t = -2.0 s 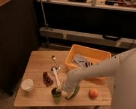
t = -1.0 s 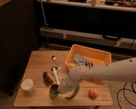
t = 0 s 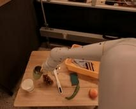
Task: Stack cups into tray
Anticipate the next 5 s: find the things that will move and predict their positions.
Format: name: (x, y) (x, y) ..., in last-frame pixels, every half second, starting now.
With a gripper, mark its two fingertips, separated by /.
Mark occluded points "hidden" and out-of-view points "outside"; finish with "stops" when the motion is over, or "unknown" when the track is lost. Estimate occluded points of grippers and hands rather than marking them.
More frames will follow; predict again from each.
green cup: (38, 73) (38, 67) (31, 71) (29, 74) (28, 76) (26, 79) (26, 81) (27, 82) (29, 84) stops
robot's right gripper: (42, 73)/(43, 73) (42, 66)/(43, 67) (37, 70)/(38, 70) (34, 72)/(35, 72) (33, 74)/(34, 74) (31, 76)/(32, 77) (29, 78)/(34, 78) (24, 78)/(38, 79) (23, 78)/(40, 79) (23, 78)/(40, 79) (19, 80)/(36, 80)

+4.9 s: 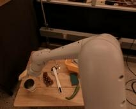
green cup: (29, 84) (29, 85) (29, 85) (28, 86) (33, 80) (47, 66) (67, 58) (83, 53) (82, 58) (76, 62) (76, 62)
white cup: (30, 85) (29, 85) (29, 86) (28, 86) (33, 80) (47, 68) (67, 59) (83, 54) (81, 59) (76, 63) (76, 63)
robot's right gripper: (21, 79)/(38, 79) (19, 83)/(35, 83) (25, 86)/(32, 85) (28, 86)/(29, 86) (33, 80)/(35, 80) (48, 66)/(48, 67) (66, 58)/(67, 58) (83, 54)/(84, 55) (82, 59)/(83, 59) (73, 60)/(80, 67) (71, 58)/(81, 67)

